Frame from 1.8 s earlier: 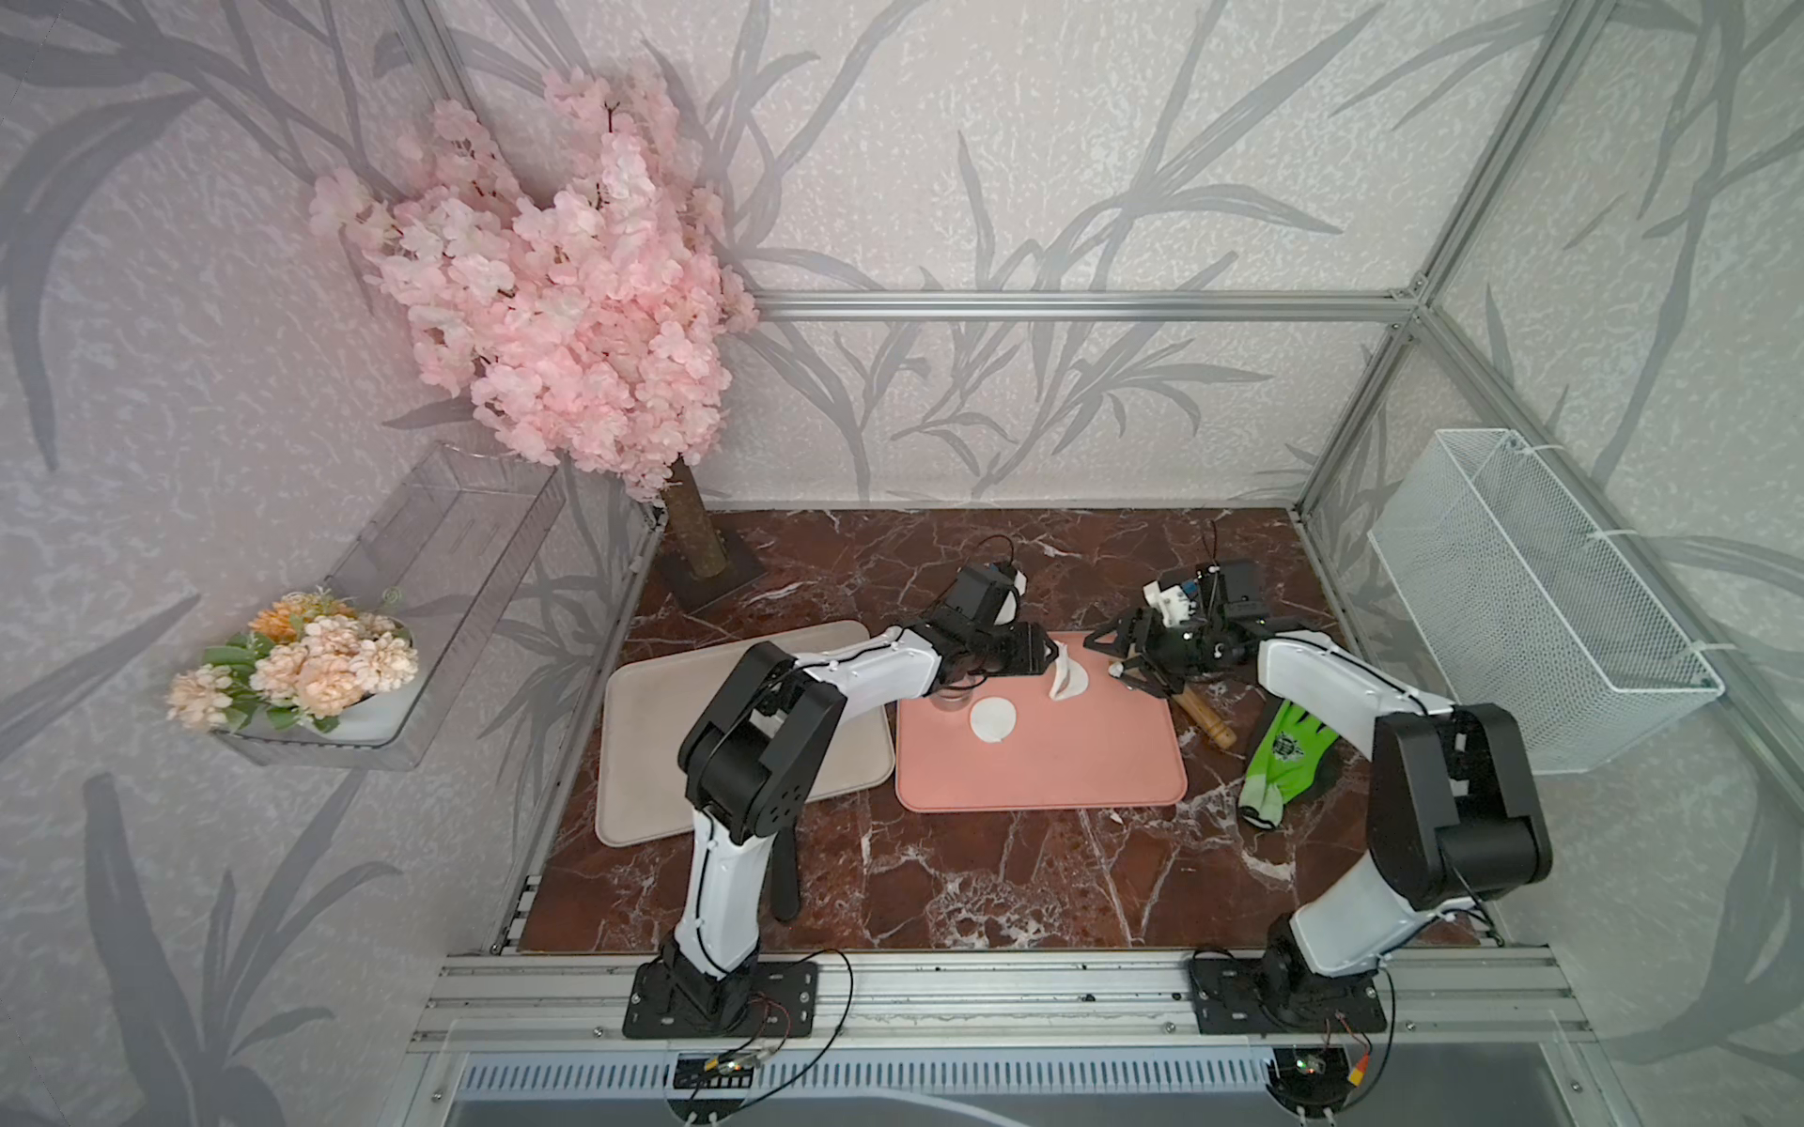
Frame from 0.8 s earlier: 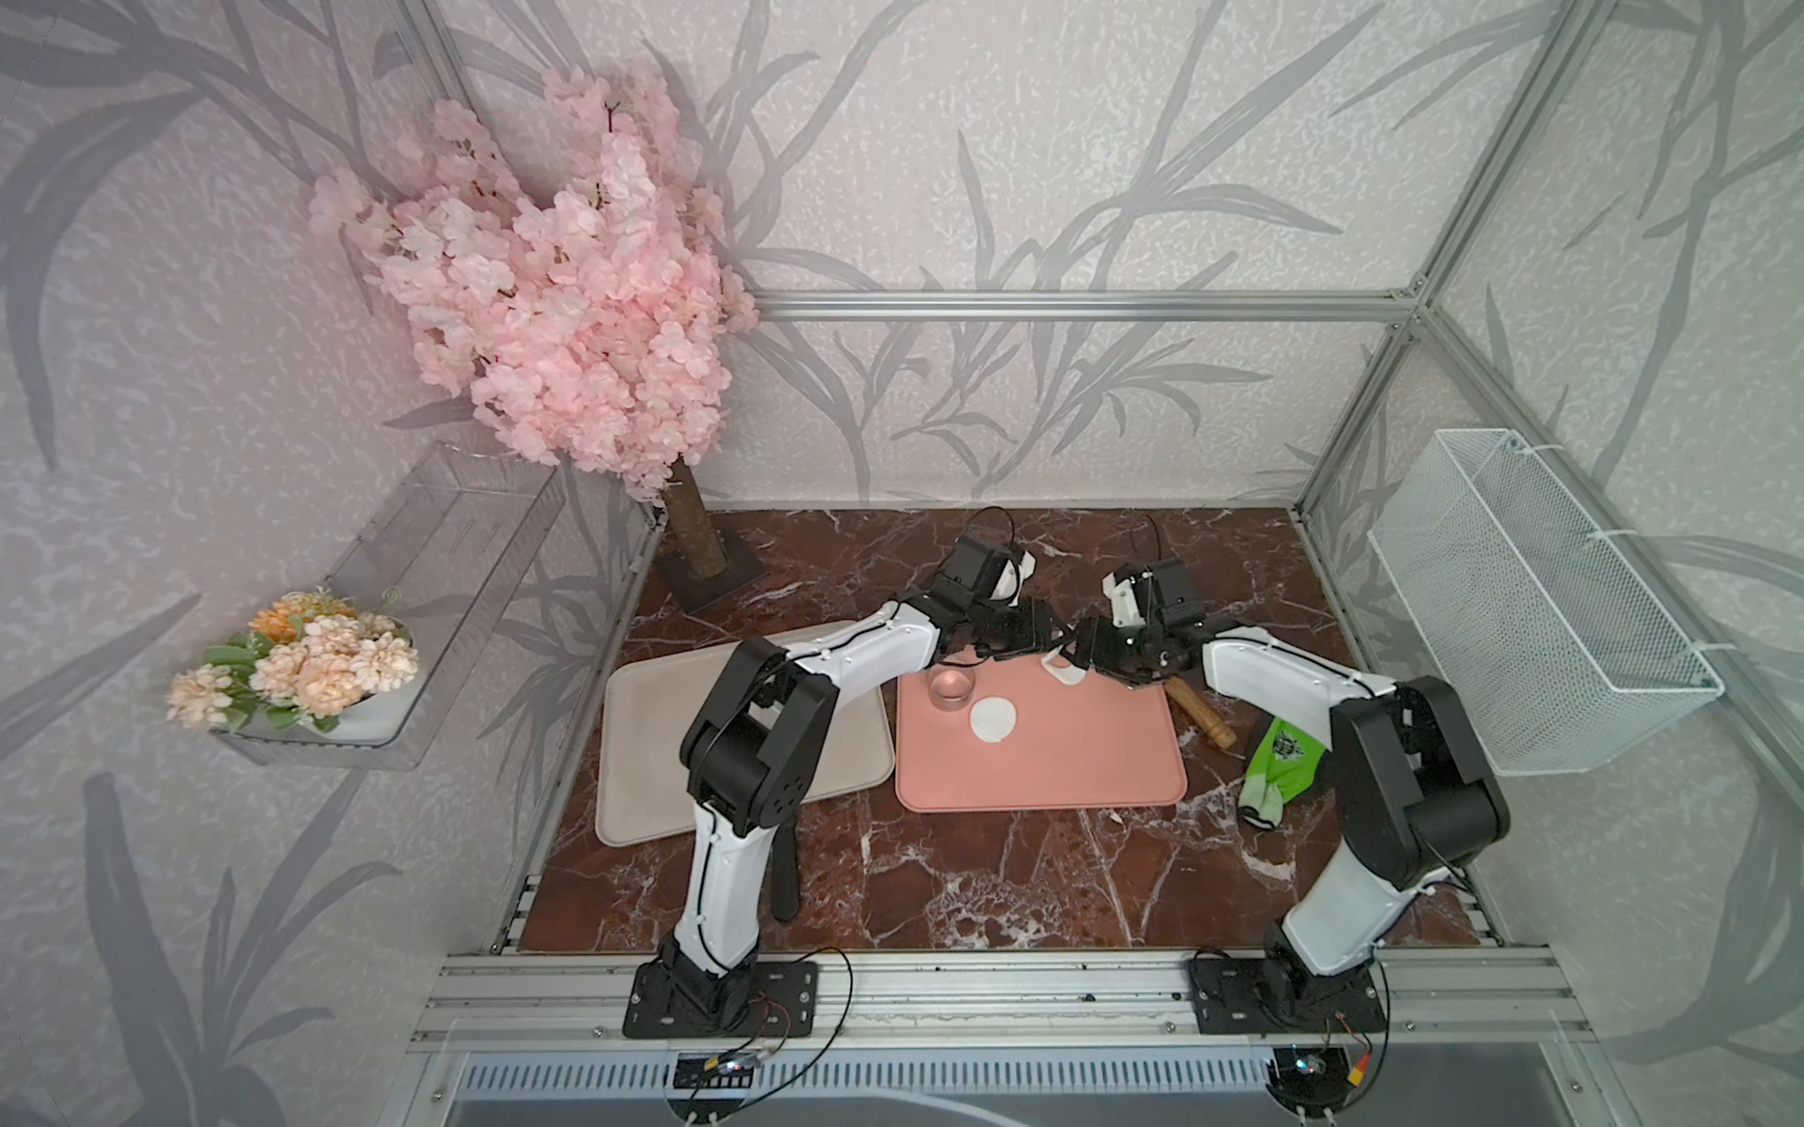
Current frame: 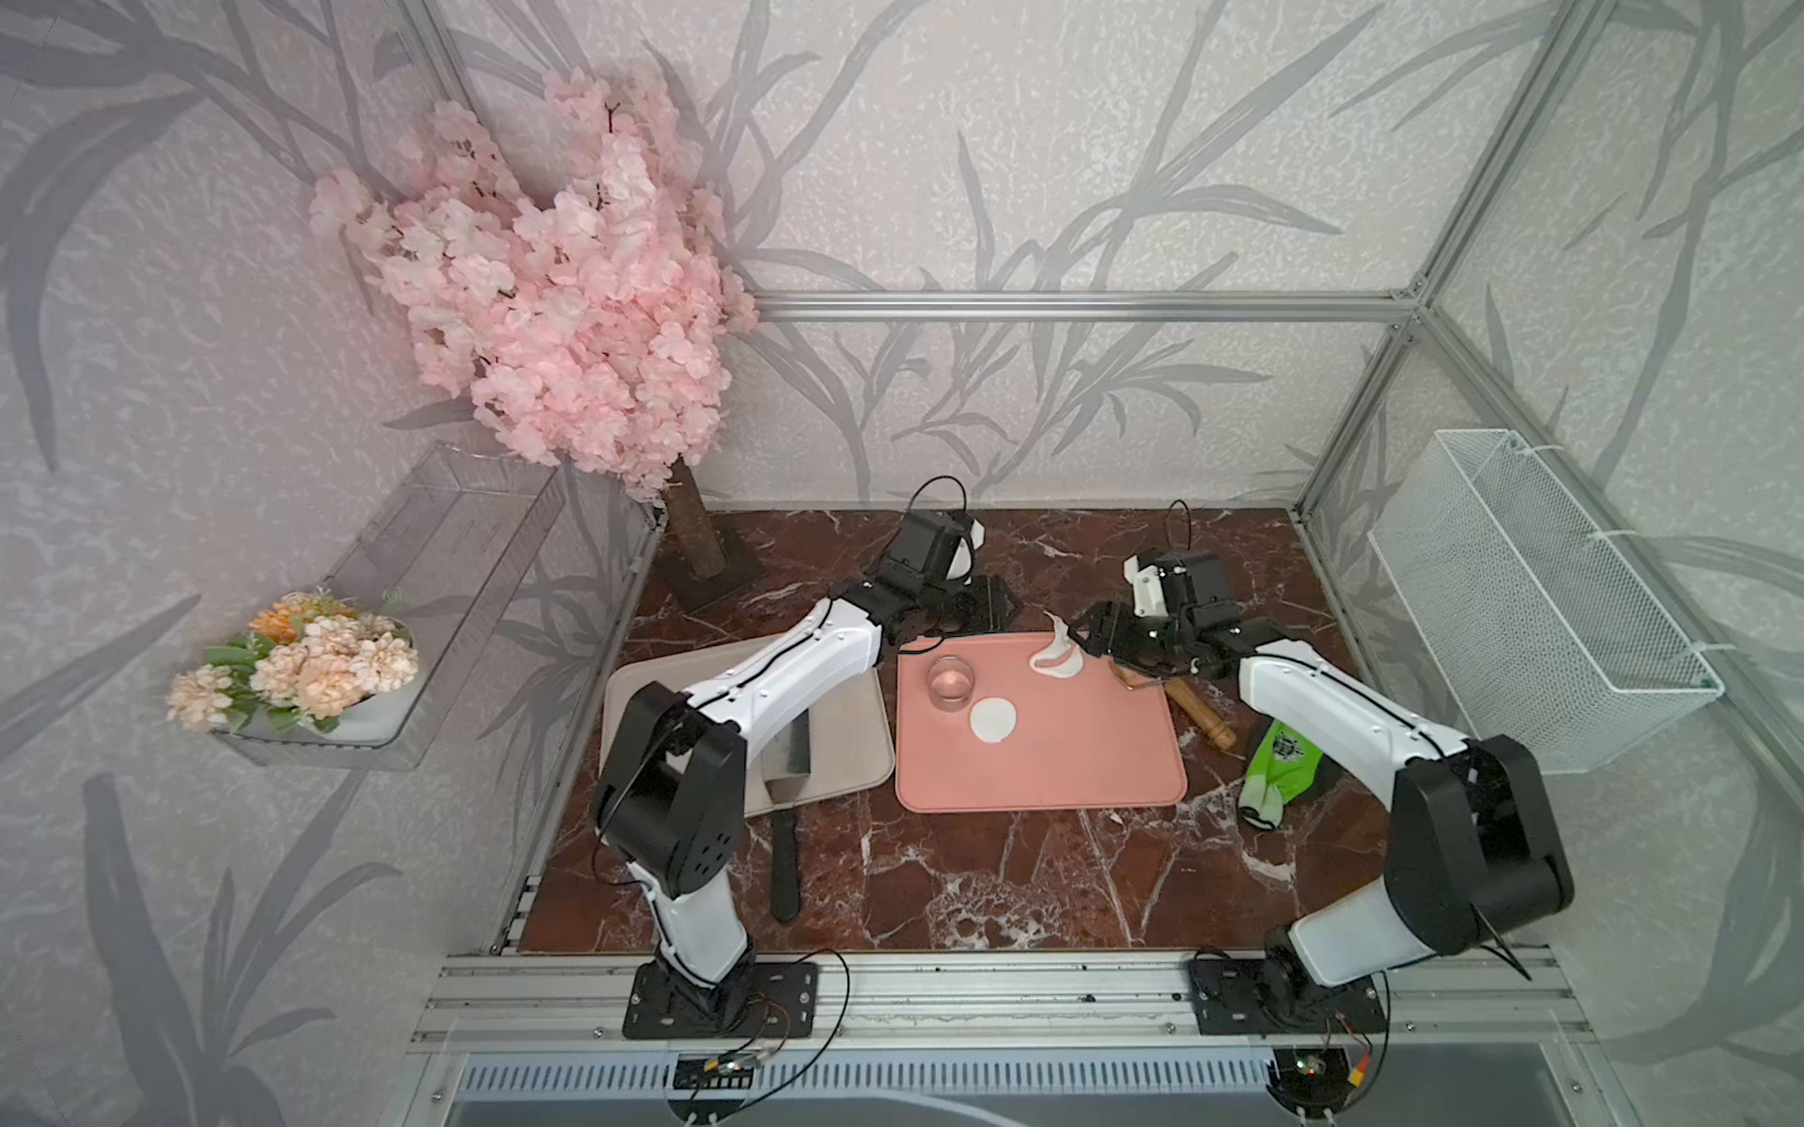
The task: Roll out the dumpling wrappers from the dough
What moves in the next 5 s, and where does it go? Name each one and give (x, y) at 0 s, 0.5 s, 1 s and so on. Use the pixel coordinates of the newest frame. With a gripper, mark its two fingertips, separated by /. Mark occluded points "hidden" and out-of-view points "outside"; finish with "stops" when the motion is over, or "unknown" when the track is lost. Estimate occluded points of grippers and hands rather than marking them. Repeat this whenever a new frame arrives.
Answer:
black-handled metal spatula: (786, 806) (786, 806) (786, 806) (786, 806) (786, 805) (781, 798) (802, 747) (843, 688) (930, 631) (969, 618) (999, 610)
robot's left gripper: (993, 612)/(1023, 608) (908, 654)/(941, 649) (783, 756)/(855, 727) (761, 814)/(805, 786) (762, 862)/(809, 835) (786, 844)/(805, 833) (798, 810)/(817, 799) (846, 723)/(865, 713) (934, 670)/(953, 662) (975, 651)/(993, 643) (1005, 652)/(1024, 644)
robot's right gripper: (1069, 630)/(1103, 644) (1073, 646)/(1101, 656) (1053, 697)/(1086, 705) (1048, 702)/(1080, 711) (1054, 706)/(1085, 715) (1057, 702)/(1087, 712) (1060, 703)/(1090, 713) (1036, 702)/(1069, 712) (1008, 715)/(1037, 720) (1002, 713)/(1031, 716) (1000, 702)/(1025, 705)

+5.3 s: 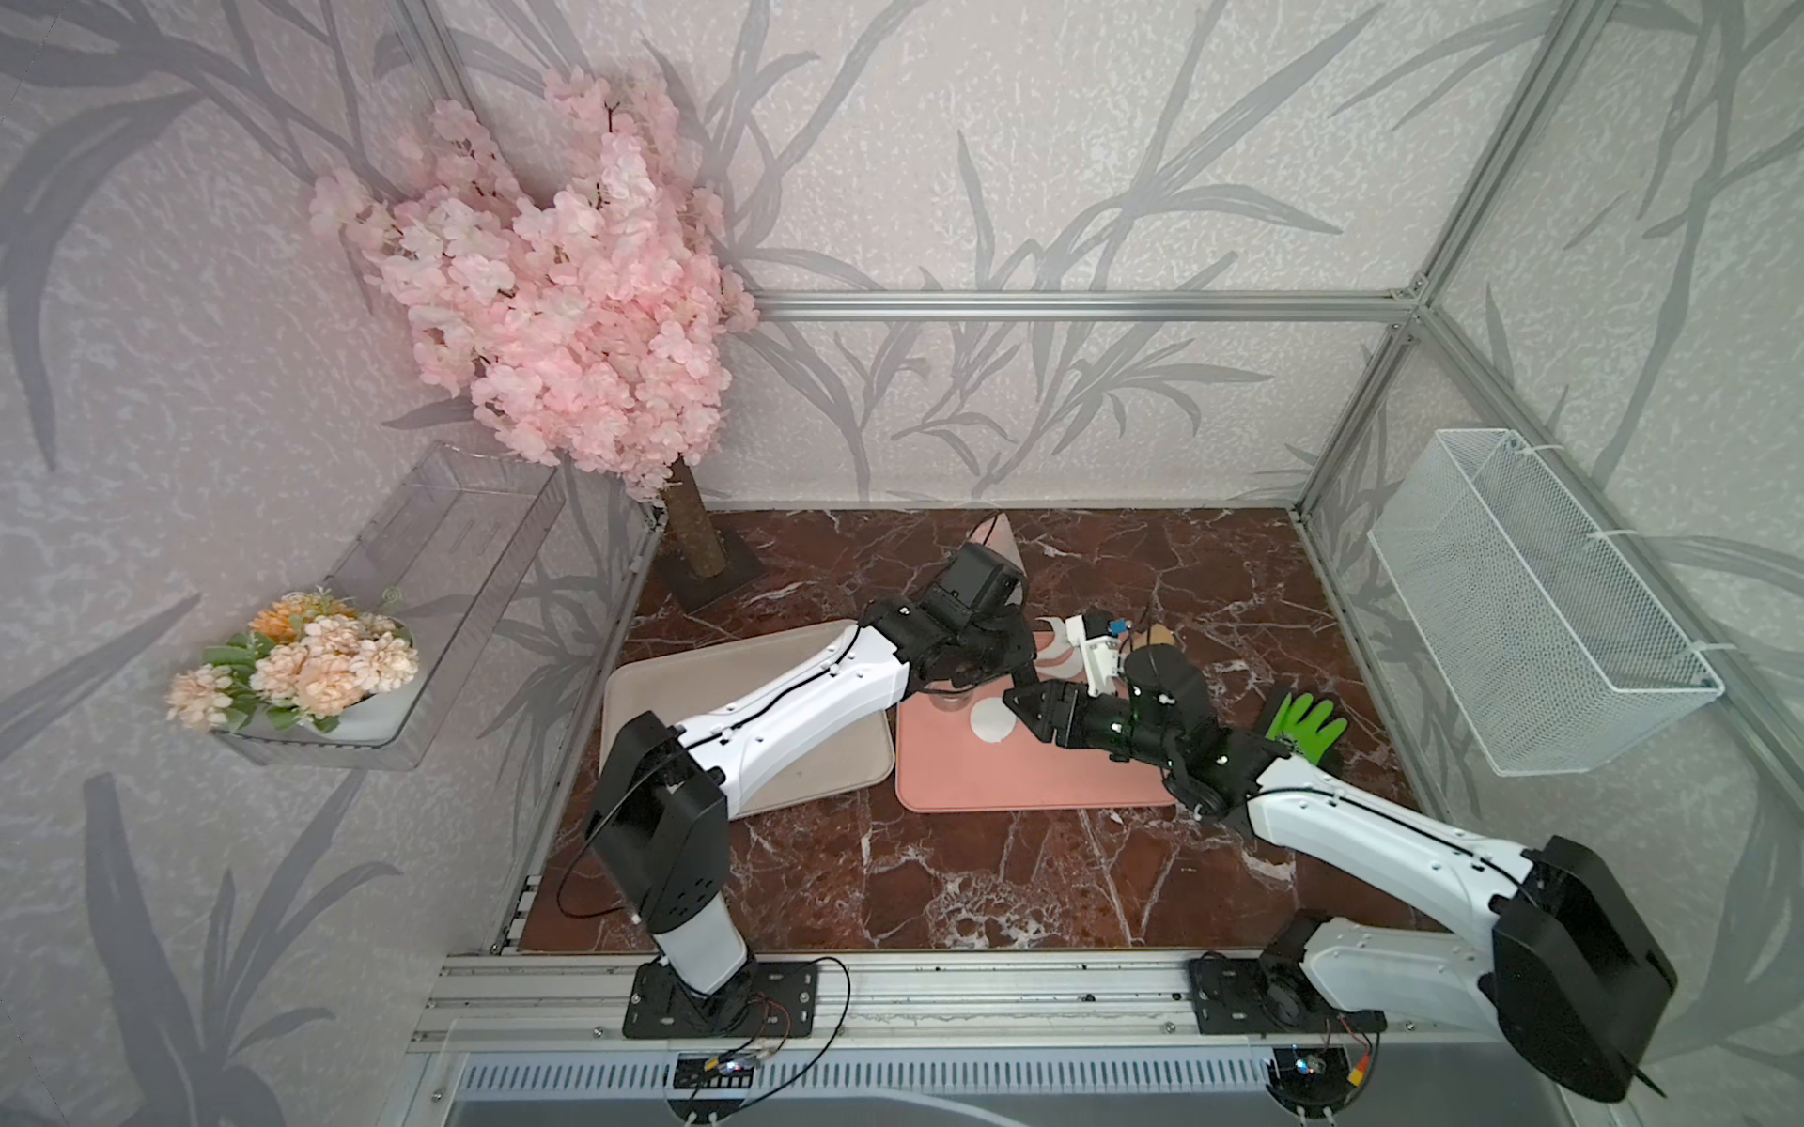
black-handled metal spatula: (1009, 609) (1016, 606) (1024, 607) (1056, 617) (1088, 639) (1094, 659) (1082, 717) (1083, 760) (1084, 787) stops
robot's left gripper: (1014, 654)/(1033, 647) (1019, 648)/(1037, 640) (1024, 645)/(1042, 637) (1023, 626)/(1060, 611) (943, 633)/(980, 620) (934, 669)/(969, 659) (893, 729)/(921, 724) (899, 745)/(921, 741) (918, 764)/(924, 763) stops
robot's right gripper: (1004, 696)/(1024, 698) (1016, 685)/(1031, 687) (1027, 680)/(1035, 682) (1056, 685)/(1065, 688) (1099, 706)/(1107, 710) (1103, 725)/(1108, 731) (1101, 760)/(1105, 769) (1113, 806)/(1118, 815) (1116, 836)/(1122, 846) (1108, 834)/(1113, 844) (1100, 826)/(1104, 837)

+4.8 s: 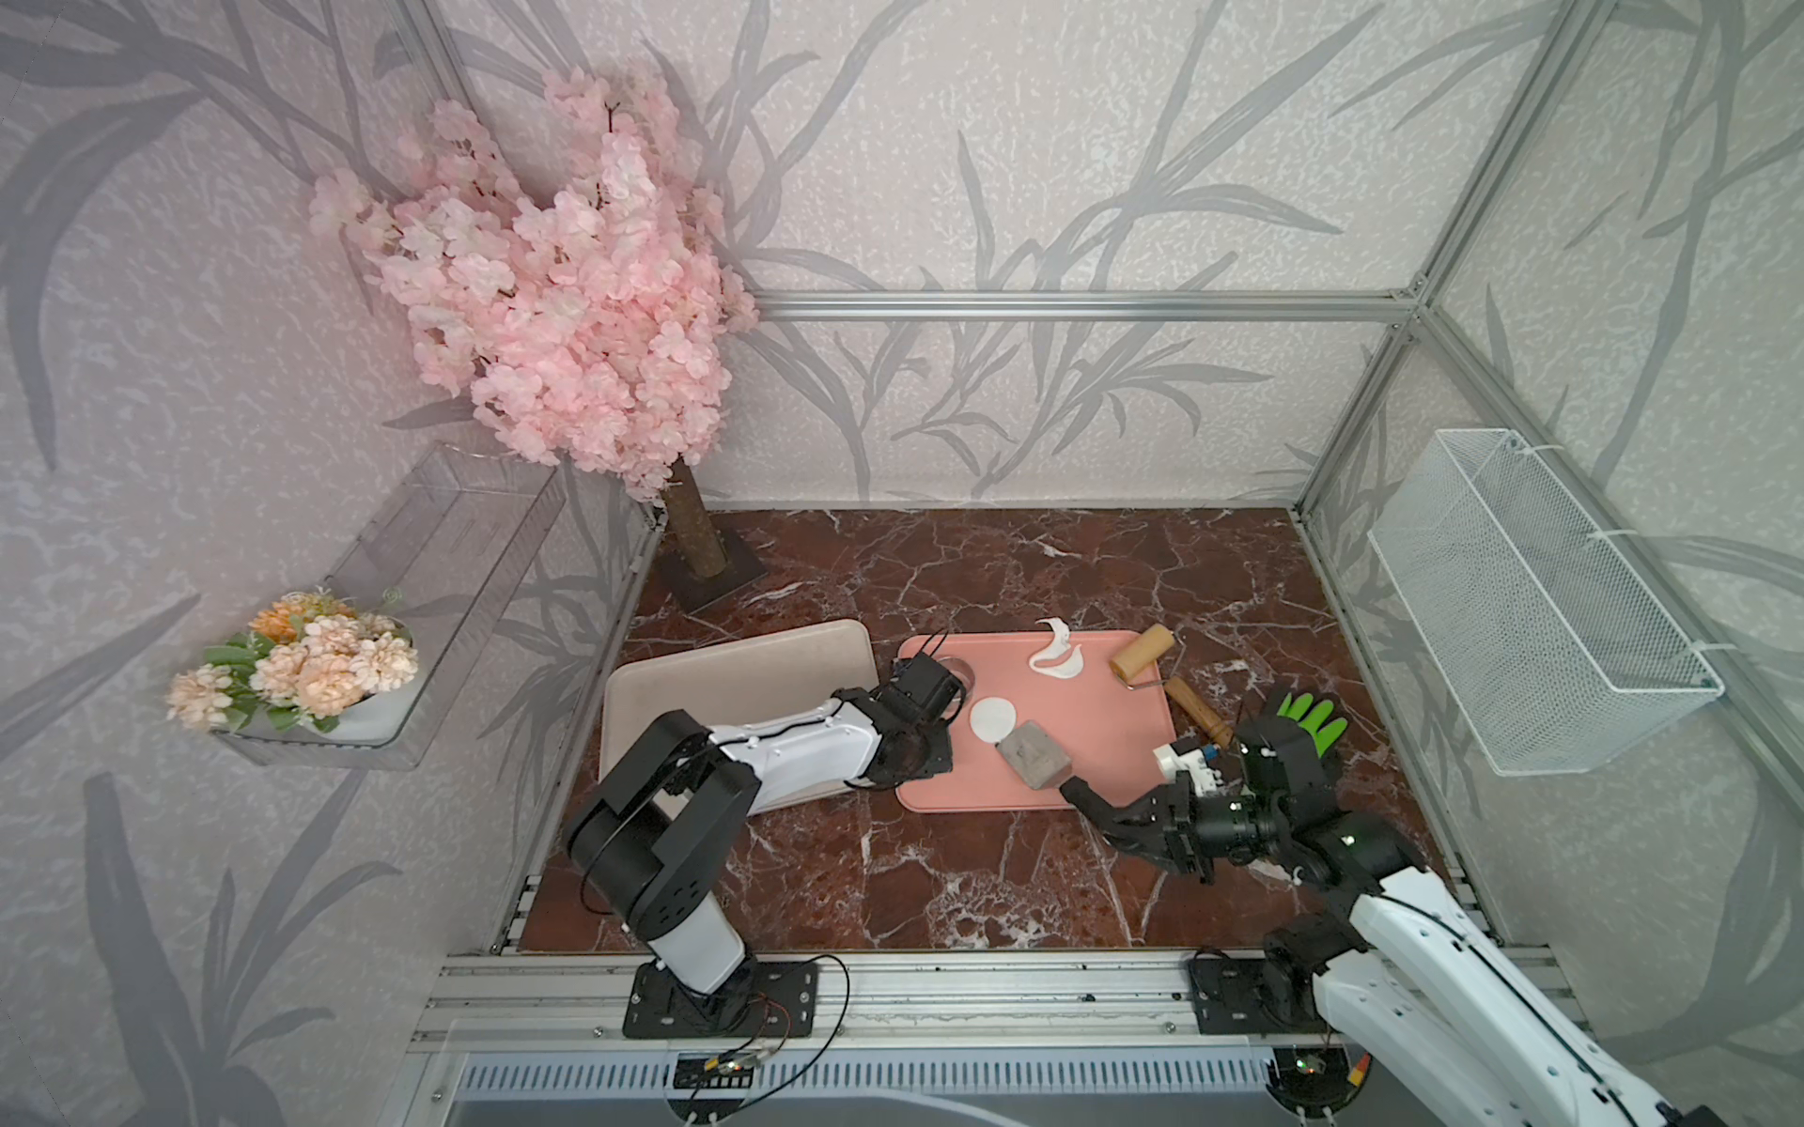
round white dough wrapper: (992, 718) (992, 718) (990, 715) (992, 713) (998, 704) (993, 693) (985, 679) (984, 672) (986, 668) (989, 661) (992, 639)
black-handled metal spatula: (1074, 786) (1071, 786) (1062, 782) (1060, 778) (1060, 769) (1053, 753) (1045, 743) (1043, 739) (1045, 736) (1050, 729) (1054, 711)
robot's right gripper: (1102, 826)/(1107, 837) (1103, 830)/(1106, 841) (1097, 832)/(1099, 842) (1096, 840)/(1098, 849) (1093, 828)/(1095, 836) (1080, 804)/(1083, 812) (1071, 794)/(1073, 801) (1066, 788)/(1066, 794) (1066, 780)/(1067, 787) (1072, 771)/(1072, 778) (1076, 757)/(1075, 764)

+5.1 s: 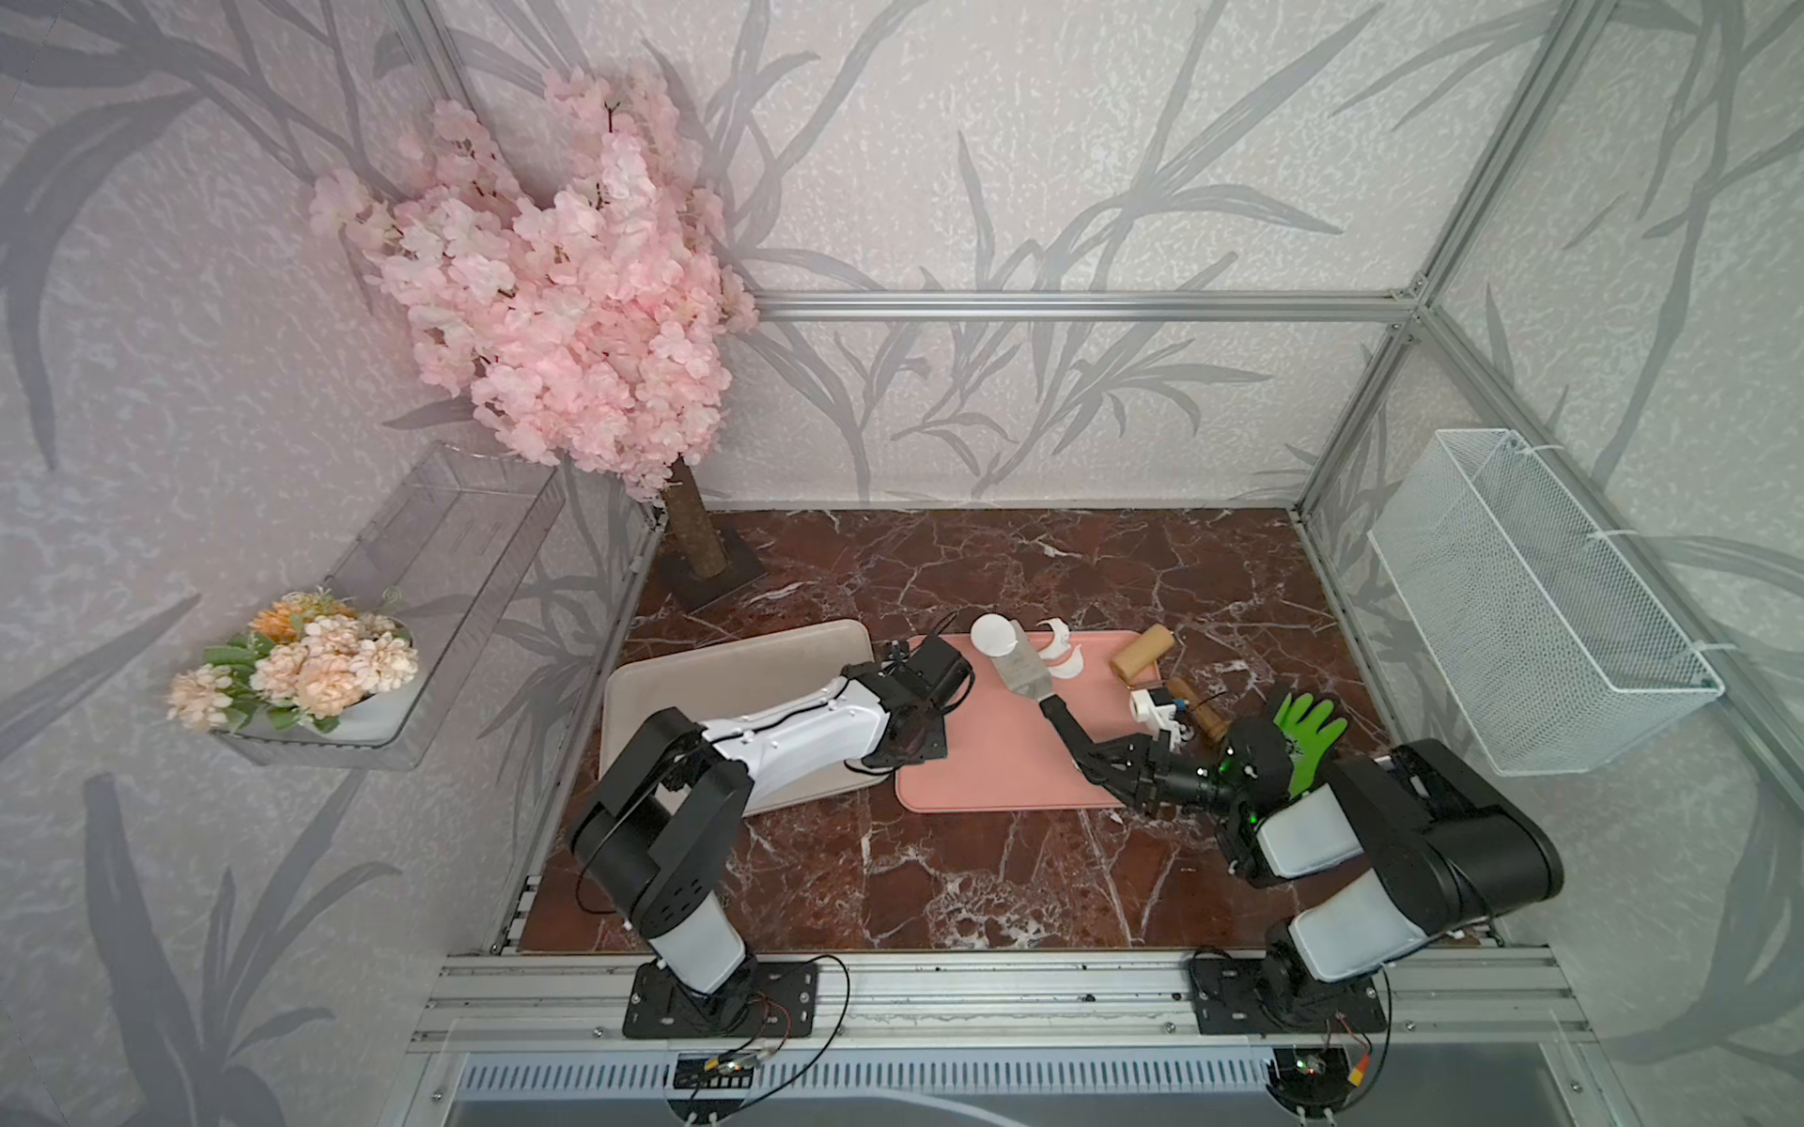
round white dough wrapper: (992, 634) (990, 602) (955, 598) (894, 618) (843, 645) hidden (806, 718) (806, 718) (806, 718) (806, 718) hidden
black-handled metal spatula: (1054, 707) (1054, 679) (1024, 670) (966, 680) (900, 708) (875, 735) (892, 735) (916, 719) (939, 702) (997, 692) (1072, 721)
robot's left gripper: (908, 744)/(910, 744) (879, 708)/(881, 708) (849, 697)/(859, 693) (815, 691)/(834, 683) (797, 688)/(816, 678) (793, 699)/(812, 690) (791, 701)/(811, 691) (789, 701)/(813, 689) (789, 702)/(818, 687) (812, 705)/(848, 687) (848, 709)/(886, 692)
robot's right gripper: (1077, 753)/(1076, 759) (1080, 729)/(1079, 735) (1070, 713)/(1069, 720) (1003, 727)/(1004, 733) (921, 735)/(923, 742) (907, 766)/(914, 771) (923, 766)/(931, 768) (950, 749)/(959, 750) (969, 738)/(977, 741) (1031, 730)/(1037, 734) (1093, 776)/(1098, 782)

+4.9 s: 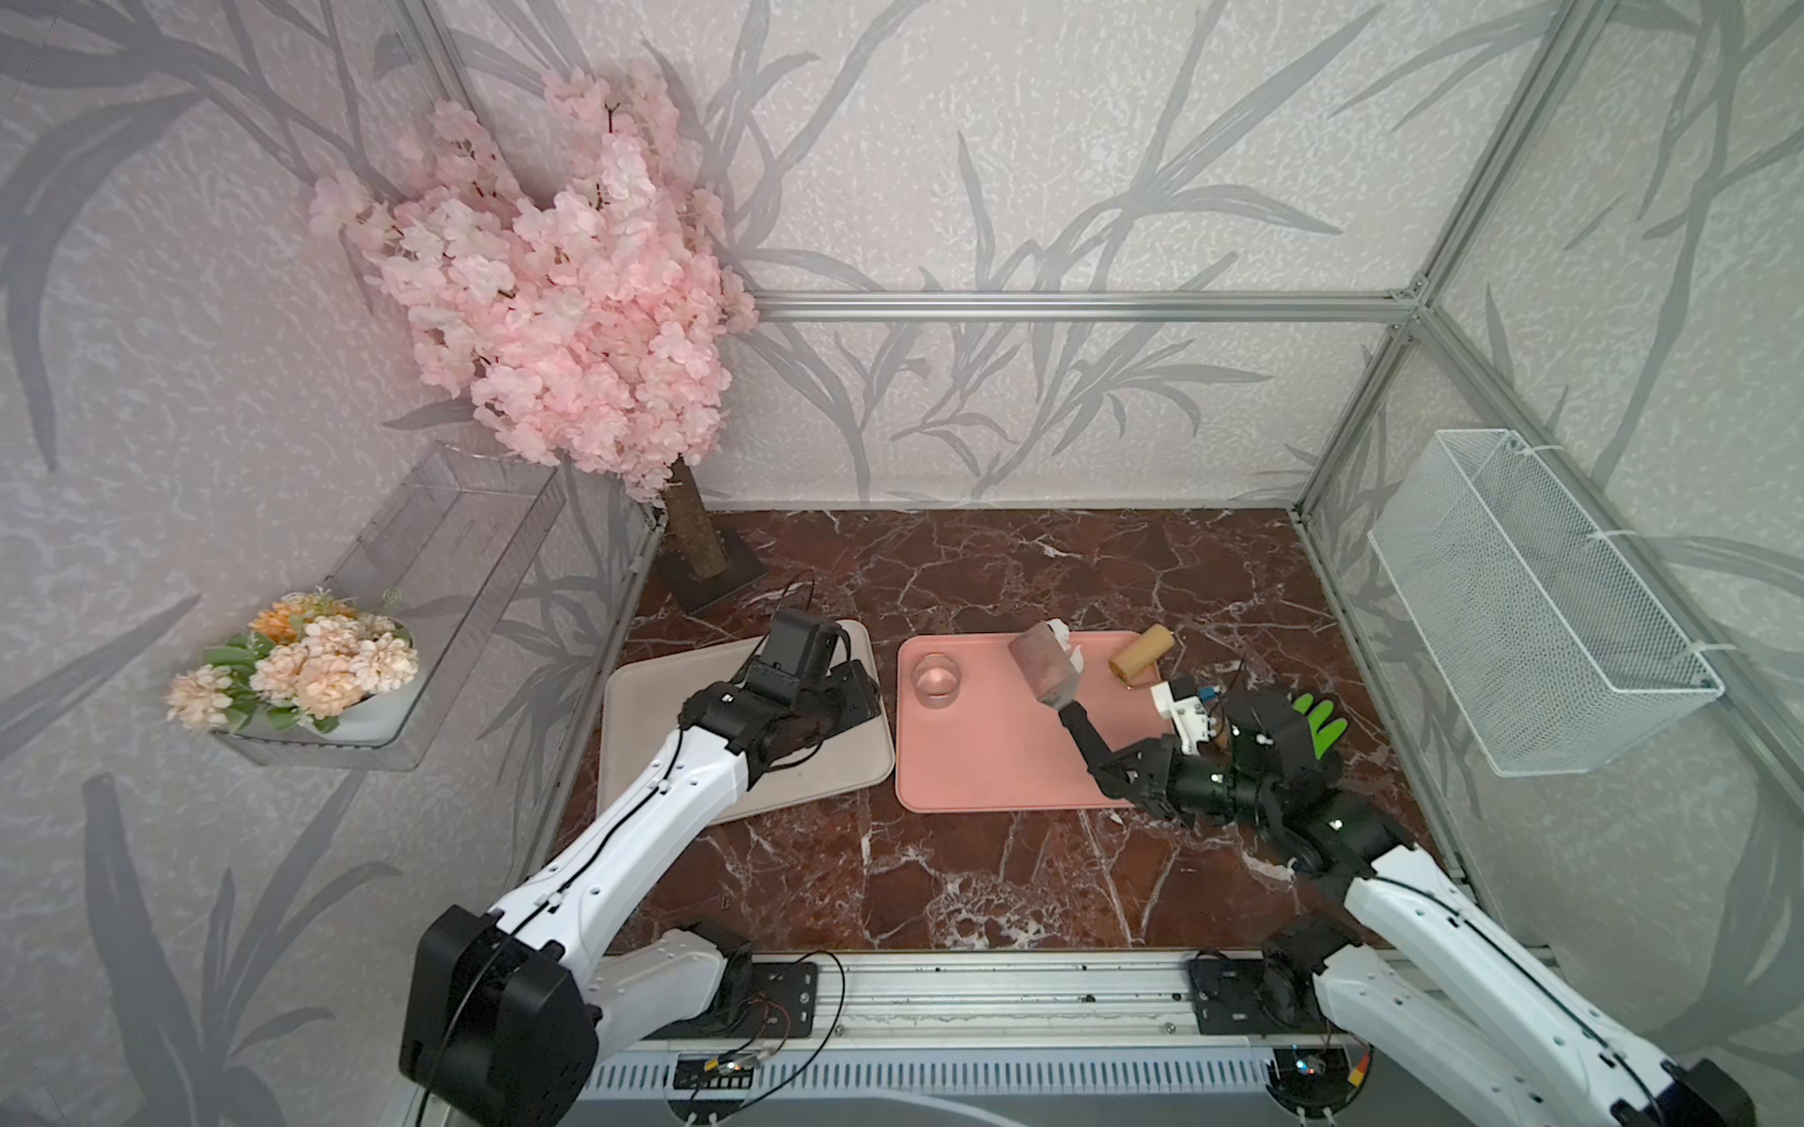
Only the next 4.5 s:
black-handled metal spatula: (1074, 710) (1064, 765) (1055, 784) stops
robot's left gripper: (842, 708)/(879, 690) (862, 711)/(899, 694) (865, 711)/(903, 695) (869, 712)/(906, 696) (848, 716)/(913, 689) (825, 684)/(895, 662) (710, 626)/(786, 608) (683, 663)/(755, 642) (698, 667)/(771, 651) (700, 667)/(773, 652)
robot's right gripper: (1089, 766)/(1095, 771) (1087, 815)/(1092, 822) (1068, 833)/(1073, 839) (1072, 845)/(1094, 870) (1090, 825)/(1132, 860) (1110, 751)/(1166, 776) (1193, 612)/(1271, 632) (1239, 651)/(1316, 674) (1222, 664)/(1295, 684) (1192, 649)/(1262, 657)

